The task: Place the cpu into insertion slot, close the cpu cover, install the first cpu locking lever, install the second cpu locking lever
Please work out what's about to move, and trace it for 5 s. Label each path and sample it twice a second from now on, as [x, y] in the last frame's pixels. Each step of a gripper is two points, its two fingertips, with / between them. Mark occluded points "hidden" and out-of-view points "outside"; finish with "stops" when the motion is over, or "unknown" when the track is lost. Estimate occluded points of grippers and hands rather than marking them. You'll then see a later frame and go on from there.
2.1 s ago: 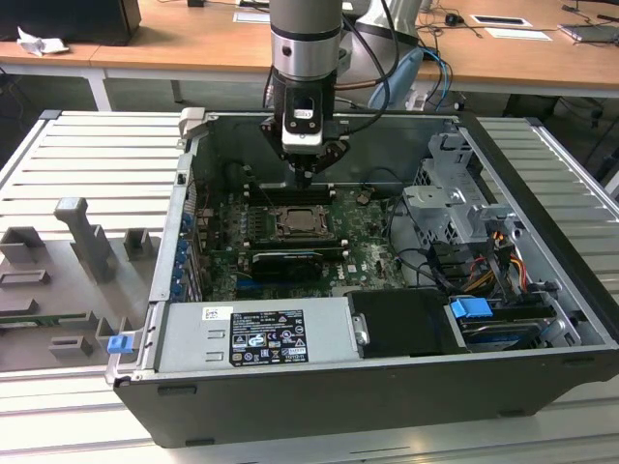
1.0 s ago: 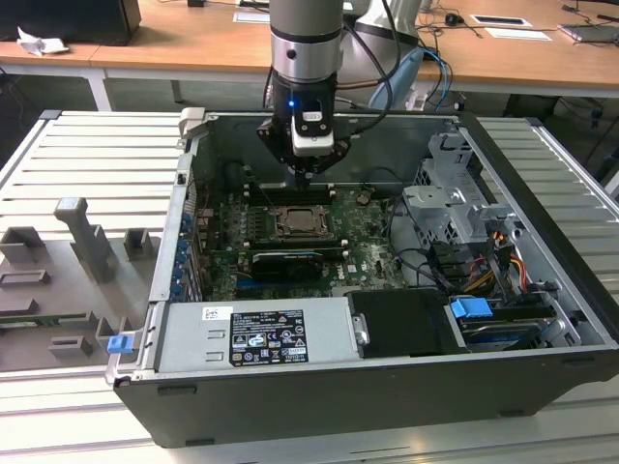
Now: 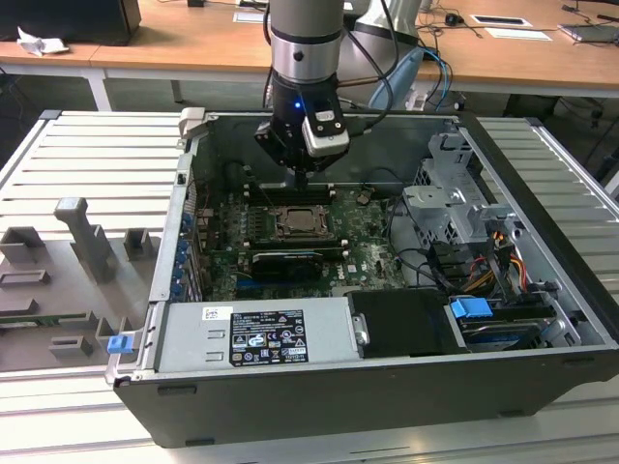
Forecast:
gripper: [301, 190]/[301, 190] [301, 190]/[300, 190] [300, 190]/[299, 190] [285, 192]/[285, 193] [274, 194]/[274, 194] [263, 195]/[263, 195] [255, 195]/[255, 195] [251, 196]/[251, 196] [250, 195]/[249, 195] [246, 190]/[246, 190] [246, 189]/[246, 189]

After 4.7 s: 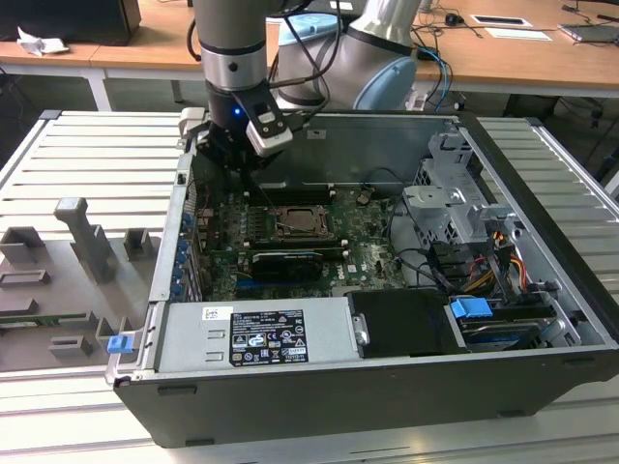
metal cpu locking lever: [265, 195] [266, 195] [267, 194] [268, 194] [269, 193] [272, 192] [272, 192] [273, 192] [273, 192] [274, 192] [278, 192]
gripper: [246, 189]/[246, 189] [247, 189]/[246, 189] [250, 189]/[249, 189] [253, 189]/[253, 189] [257, 189]/[256, 189] [260, 189]/[260, 189] [263, 189]/[262, 189] [264, 189]/[264, 189] stops

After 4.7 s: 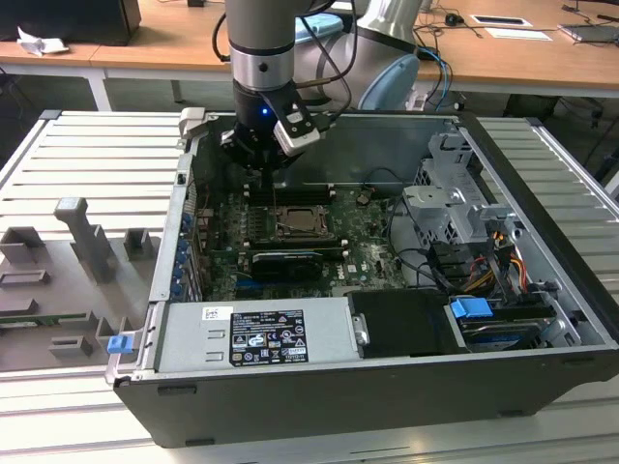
metal cpu locking lever: [275, 191] [281, 193] [286, 194] [292, 196] stops
gripper: [267, 189]/[267, 189] [269, 189]/[268, 189] [271, 188]/[270, 189] [272, 188]/[272, 188] [273, 188]/[273, 188] [275, 188]/[275, 188] [277, 188]/[277, 188] [279, 188]/[279, 188] [282, 188]/[281, 188] [284, 188]/[283, 188] [287, 188]/[286, 189]

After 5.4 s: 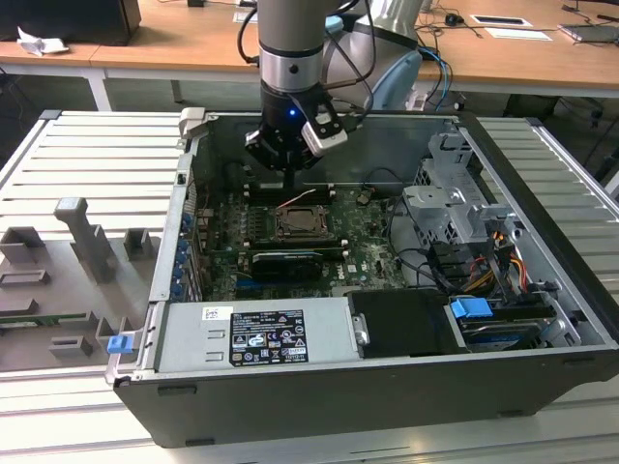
gripper: [288, 189]/[288, 189] [289, 190]/[289, 190] [289, 188]/[288, 188] [288, 190]/[288, 190] [290, 193]/[290, 193] [294, 195]/[294, 195] [294, 195]/[294, 195] [295, 195]/[295, 195] [297, 195]/[296, 195] stops

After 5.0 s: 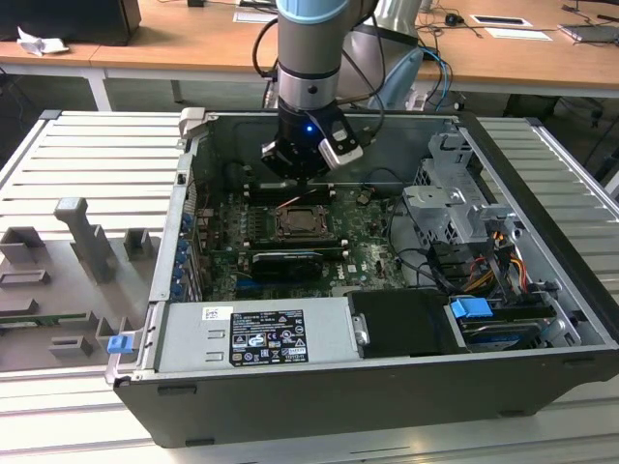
gripper: [300, 195]/[300, 195] [303, 195]/[302, 195] [303, 194]/[303, 195] [304, 195]/[303, 195] [307, 197]/[307, 197] [308, 198]/[307, 198] [307, 200]/[307, 200] [307, 203]/[307, 203] stops

